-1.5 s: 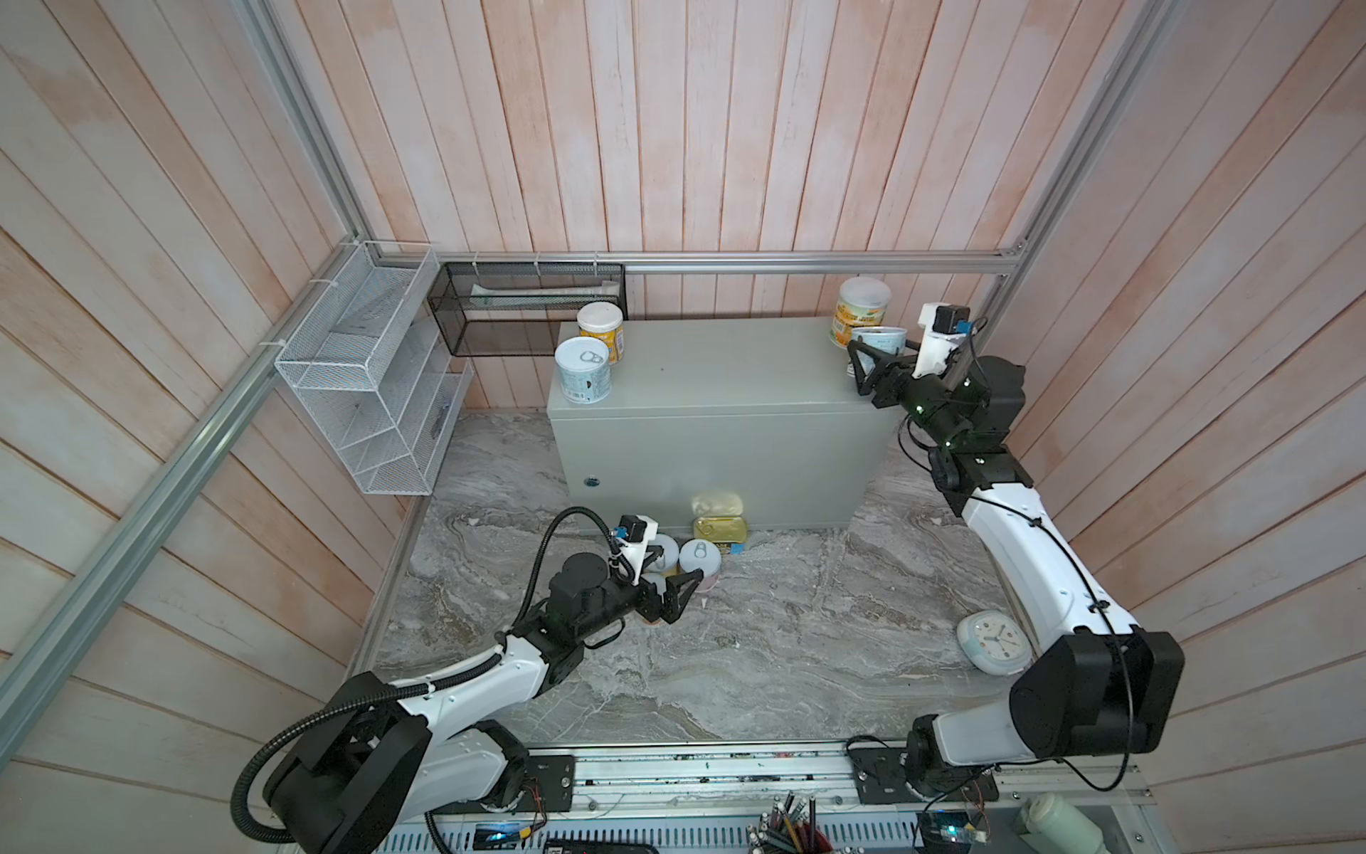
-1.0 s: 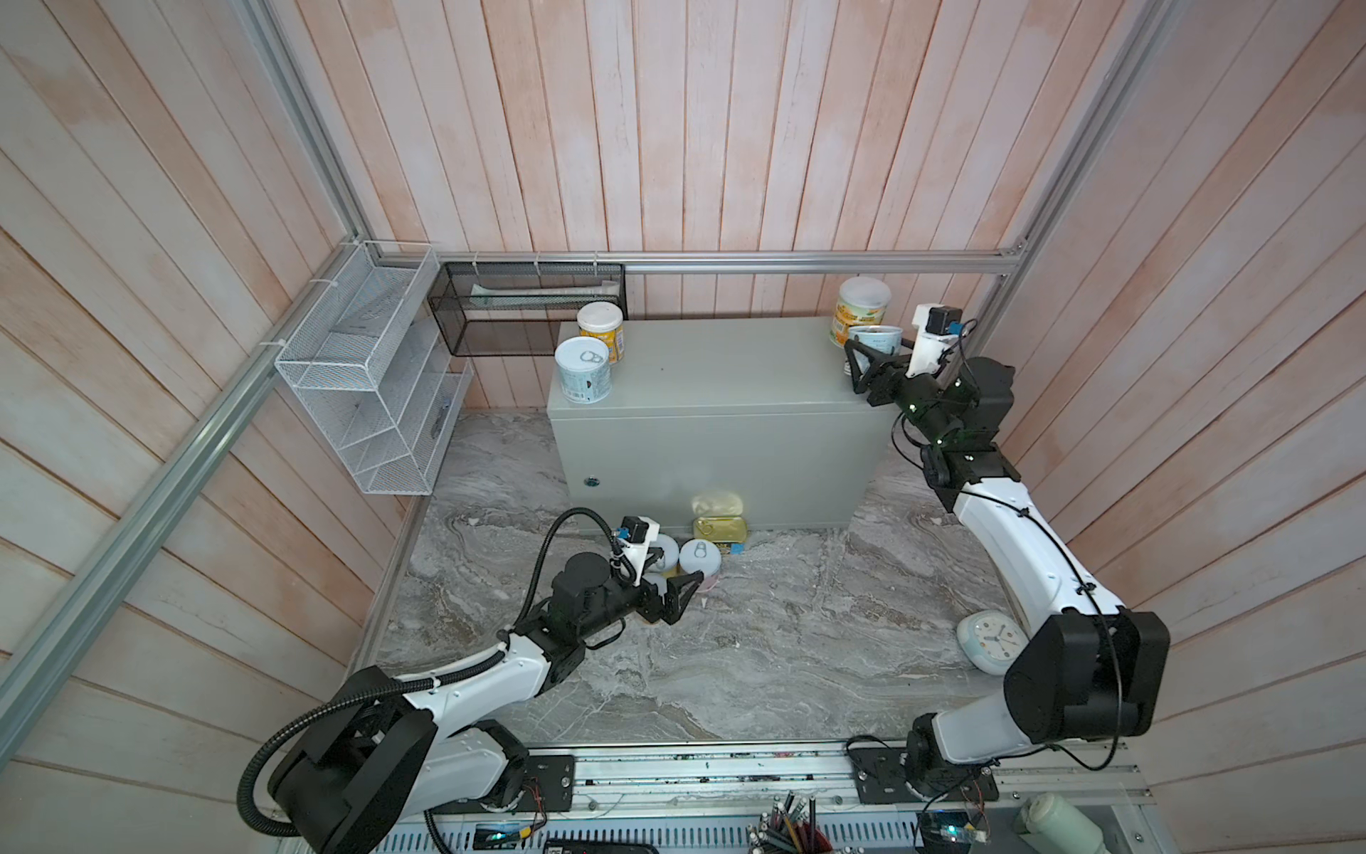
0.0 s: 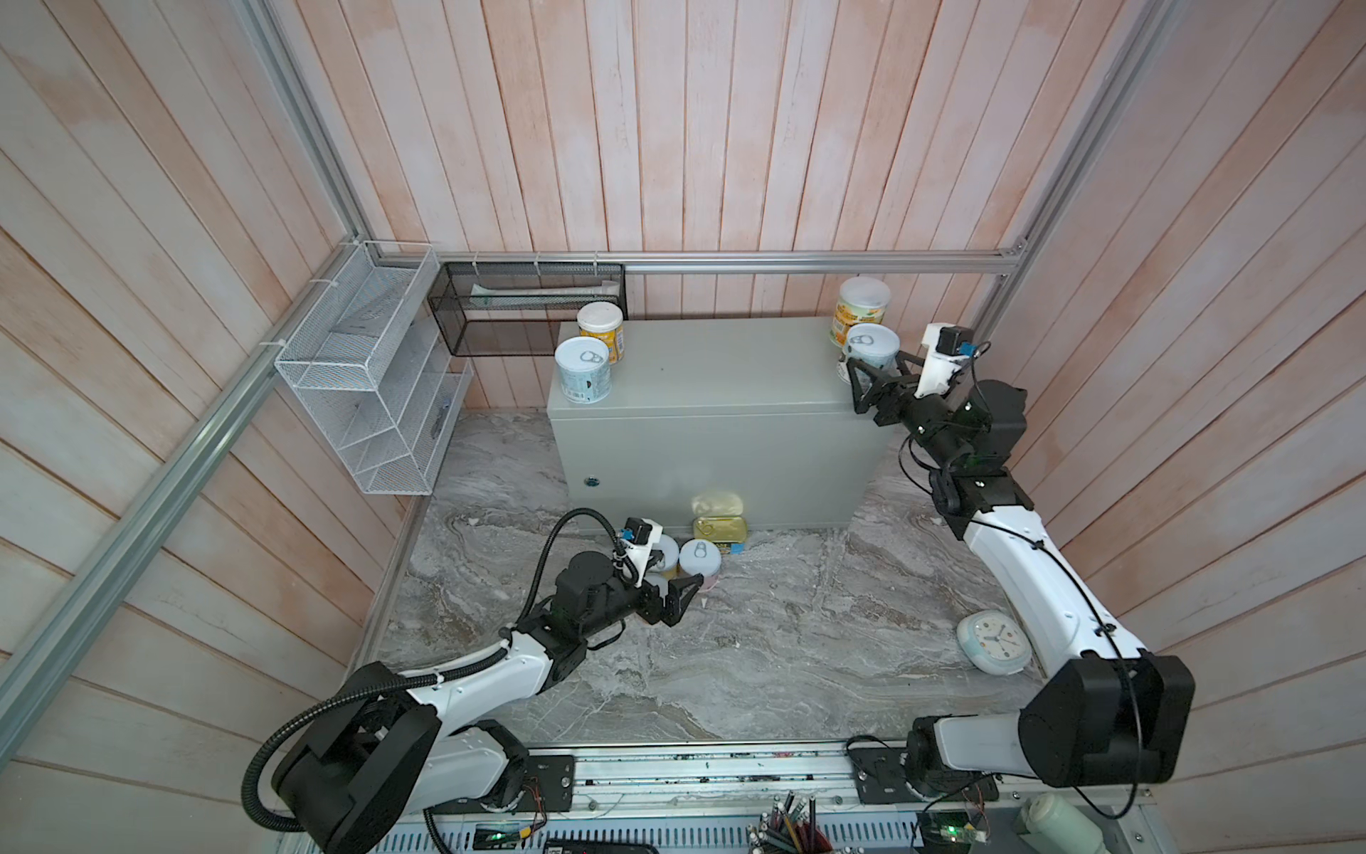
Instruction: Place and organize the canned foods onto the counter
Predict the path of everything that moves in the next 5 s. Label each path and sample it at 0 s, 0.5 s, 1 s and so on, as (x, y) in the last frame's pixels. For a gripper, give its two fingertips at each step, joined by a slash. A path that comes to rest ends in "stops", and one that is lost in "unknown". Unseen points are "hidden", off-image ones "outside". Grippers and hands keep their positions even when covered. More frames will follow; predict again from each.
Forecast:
orange can: (651, 600) (651, 600) (651, 600) (651, 600) (651, 600) hidden hidden hidden hidden hidden (716, 559)
robot's left gripper: (663, 554)/(702, 580) (663, 553)/(702, 579) (661, 549)/(701, 575) (648, 556)/(691, 571) (630, 572)/(678, 577) (632, 593)/(682, 599) (632, 594)/(677, 600) (633, 591)/(673, 597) (642, 577)/(681, 583) (674, 537)/(713, 545) (695, 544)/(732, 553)
robot's right gripper: (851, 361)/(896, 354) (874, 392)/(927, 389) (886, 443)/(937, 451) (853, 494)/(895, 497) (790, 517)/(834, 503) (770, 525)/(812, 507) (770, 528)/(811, 510) (770, 529)/(812, 511) (761, 539)/(800, 514) (749, 573)/(783, 534) (732, 590)/(762, 545)

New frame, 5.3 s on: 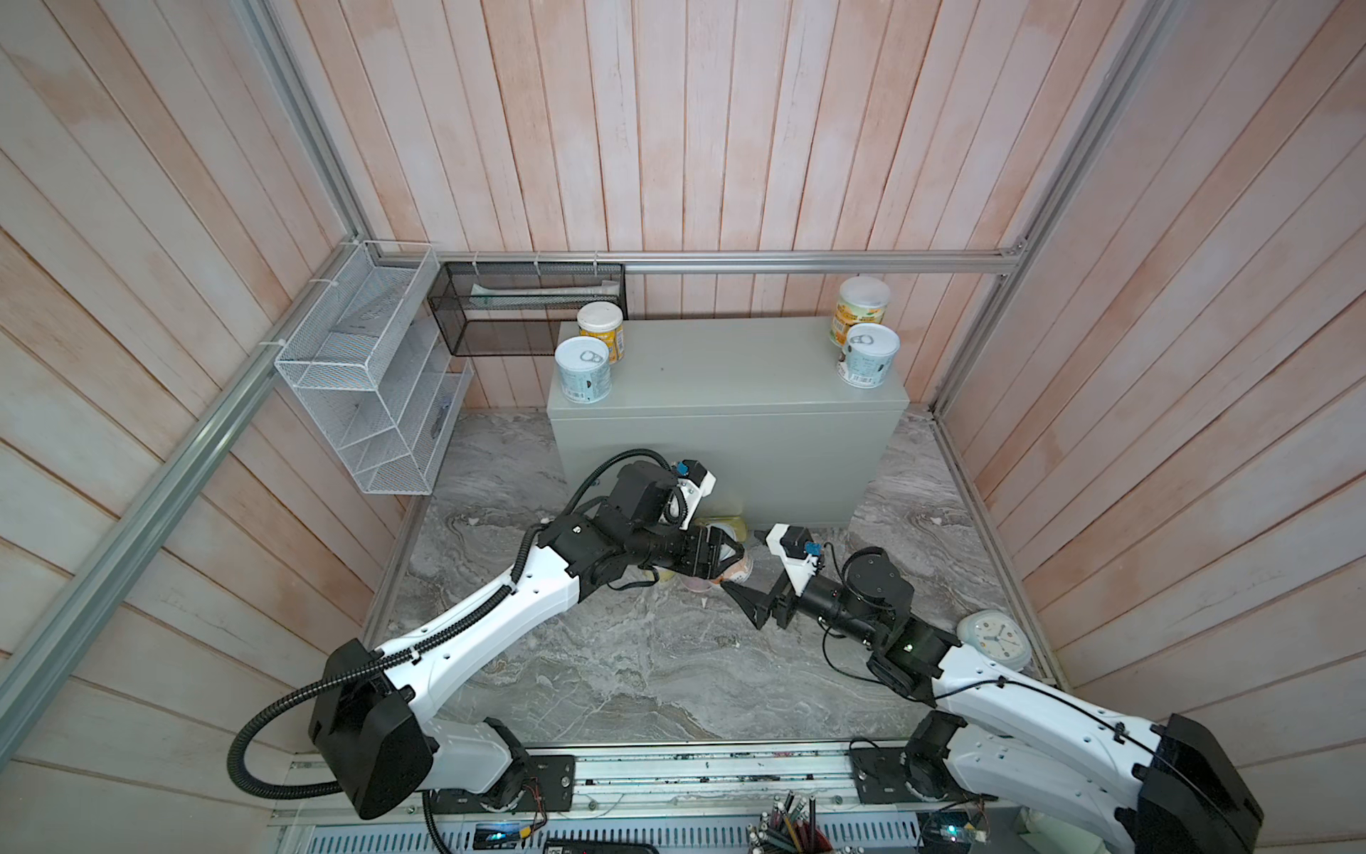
orange can: (726, 557) (730, 559) (730, 559) (726, 559) (722, 559) (716, 556) (715, 553) (728, 540) (751, 523) (778, 506) (805, 489)
robot's left gripper: (706, 545)/(741, 554) (711, 548)/(745, 556) (713, 546)/(746, 555) (709, 549)/(742, 557) (707, 550)/(740, 558) (703, 548)/(735, 555) (701, 545)/(734, 552) (691, 540)/(732, 549) (675, 547)/(718, 556) (658, 543)/(703, 555) (648, 544)/(693, 564)
robot's right gripper: (722, 581)/(753, 536) (714, 575)/(743, 533) (709, 569)/(736, 530) (704, 571)/(728, 534) (698, 571)/(724, 533) (694, 568)/(718, 533) (693, 565)/(717, 532) (710, 542)/(740, 517) (725, 534)/(758, 511) (762, 530)/(798, 509) (776, 496)/(816, 475)

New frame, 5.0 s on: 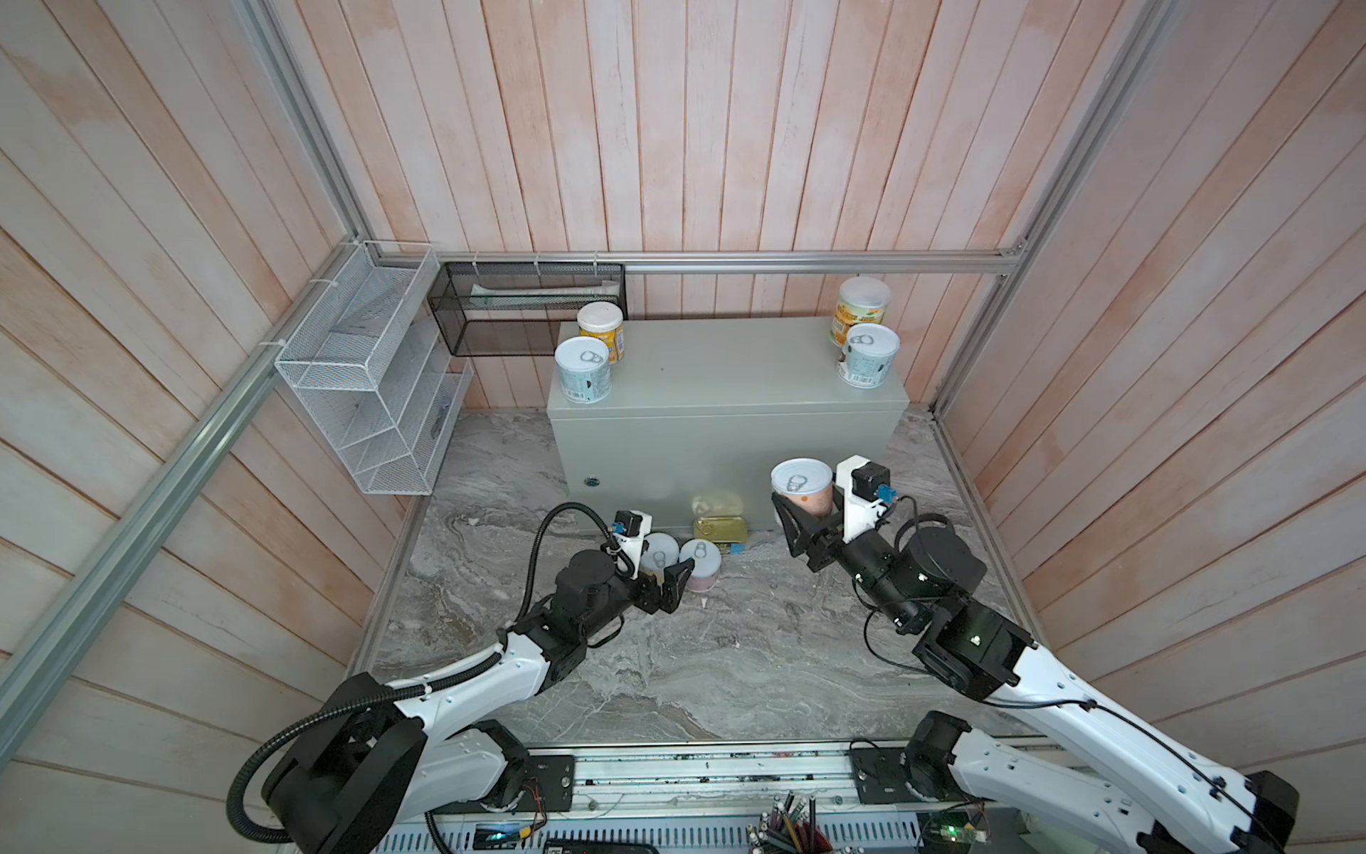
orange can: (805, 489) (820, 405) (826, 337) (797, 335) (775, 331) (768, 320) (780, 316) (790, 318) stops
robot's right gripper: (776, 496)/(816, 475) (786, 403)/(830, 385) (796, 333)/(839, 321) (770, 335)/(809, 322) (747, 330)/(786, 315) (744, 315)/(785, 300) (761, 307)/(802, 297) (770, 307)/(814, 299) (779, 294)/(828, 283) (776, 320)/(824, 297) (801, 392)/(848, 368)

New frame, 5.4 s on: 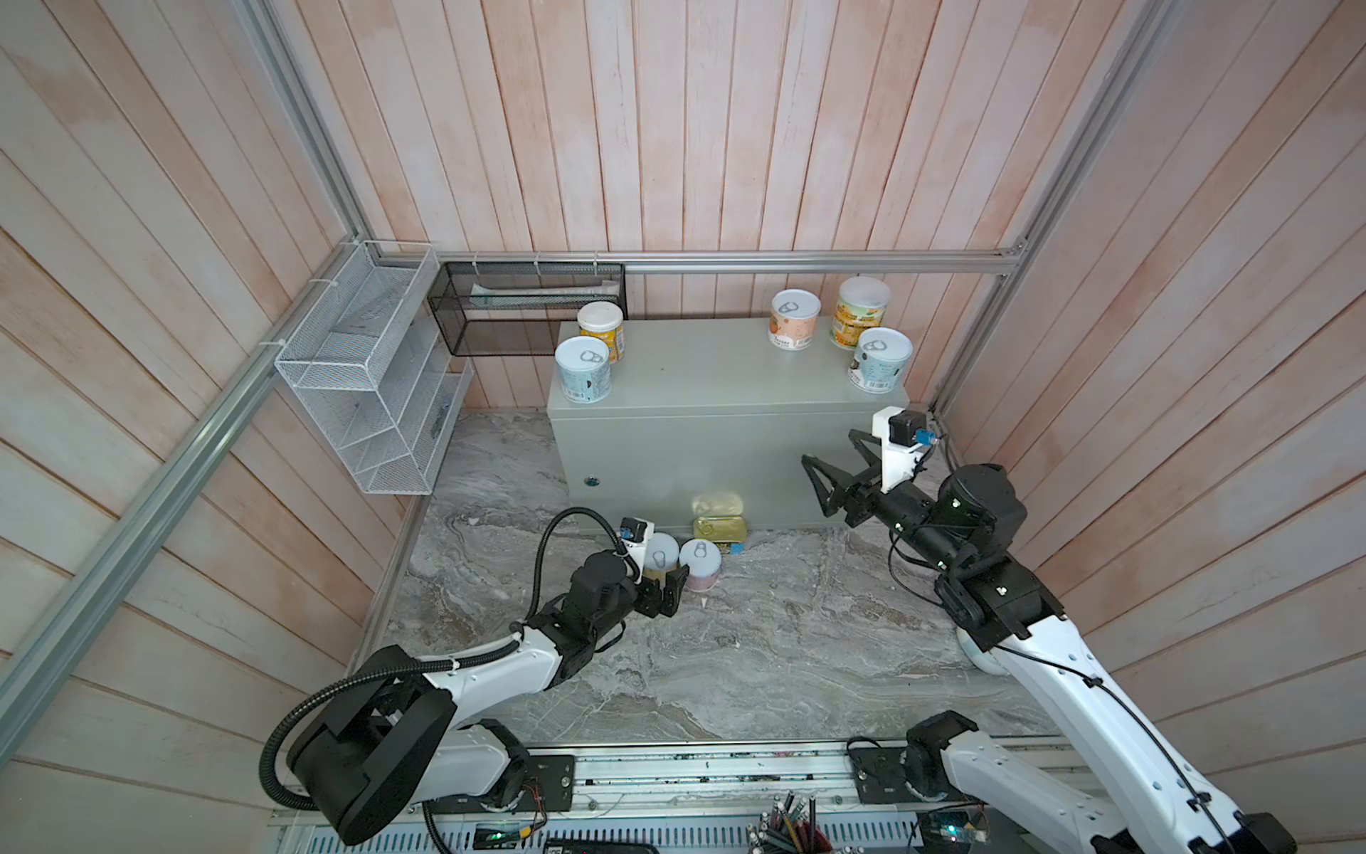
robot's left gripper: (641, 553)/(687, 571) (648, 552)/(694, 568) (640, 549)/(687, 562) (633, 550)/(682, 561) (628, 547)/(677, 557) (621, 549)/(670, 556) (612, 555)/(662, 561) (614, 556)/(663, 562) (620, 554)/(668, 561) (629, 545)/(676, 551) (632, 545)/(677, 551)
robot's right gripper: (805, 461)/(848, 437) (798, 507)/(839, 488) (797, 504)/(838, 487) (789, 498)/(831, 481) stops

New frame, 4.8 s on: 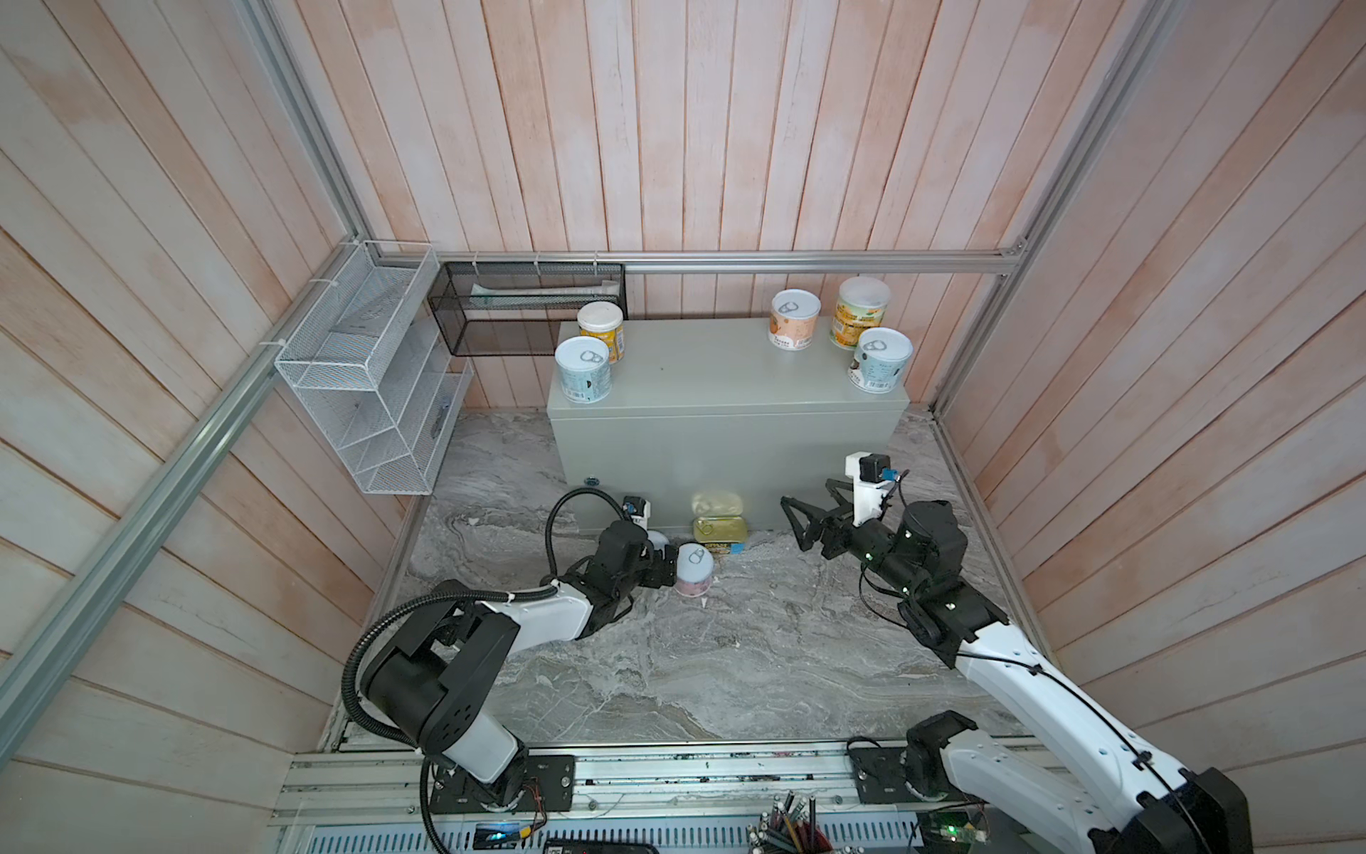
robot's left gripper: (632, 545)/(677, 551) (627, 549)/(674, 554) (618, 554)/(667, 558) (608, 553)/(658, 558) (604, 572)/(654, 578) (616, 556)/(665, 562) (622, 549)/(670, 553) (632, 544)/(668, 548) (625, 556)/(662, 561) stops
robot's right gripper: (785, 500)/(825, 483) (784, 502)/(825, 485) (784, 502)/(824, 485) (783, 500)/(824, 483) (786, 506)/(828, 485) (786, 508)/(829, 487) (787, 508)/(829, 487) (781, 513)/(822, 490) (779, 514)/(818, 492) (757, 529)/(794, 503) (721, 534)/(758, 505)

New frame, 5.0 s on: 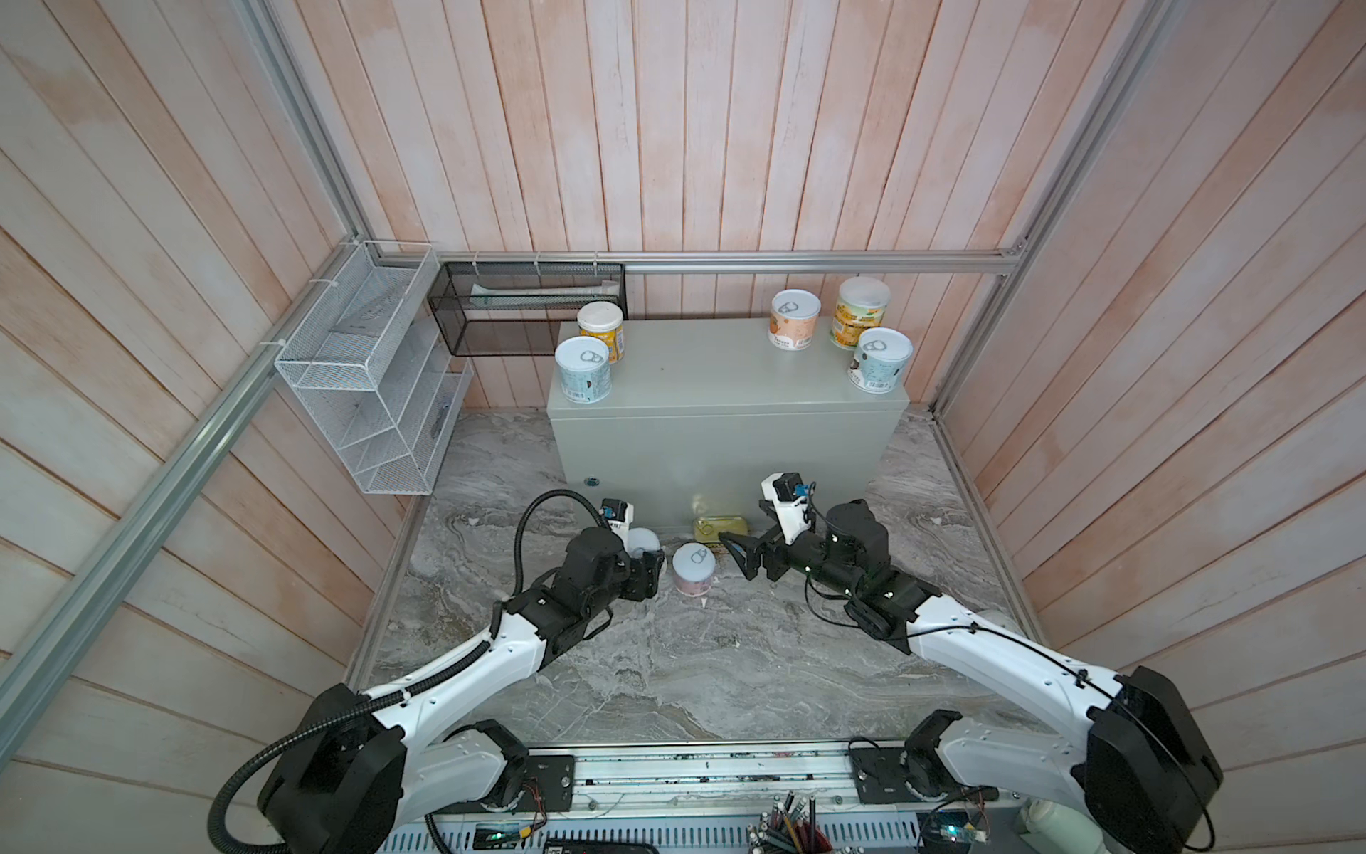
yellow can: (640, 555) (653, 533) (668, 523) (683, 521) (688, 524) (689, 529) (691, 529) (700, 519) (732, 503) (769, 487) (792, 470)
robot's left gripper: (623, 551)/(661, 556) (636, 529)/(675, 535) (655, 520)/(692, 525) (670, 521)/(704, 525) (675, 525)/(708, 529) (675, 529)/(707, 532) (672, 530)/(705, 531) (650, 528)/(693, 527) (626, 533)/(671, 532) (616, 537)/(663, 544) (618, 543)/(663, 551)
robot's right gripper: (721, 534)/(758, 505) (706, 522)/(743, 492) (694, 536)/(725, 501) (686, 543)/(712, 505) (674, 552)/(697, 516) (672, 551)/(694, 516) (670, 548)/(689, 519) (679, 531)/(703, 506) (698, 521)/(725, 497) (745, 505)/(779, 485) (776, 457)/(816, 443)

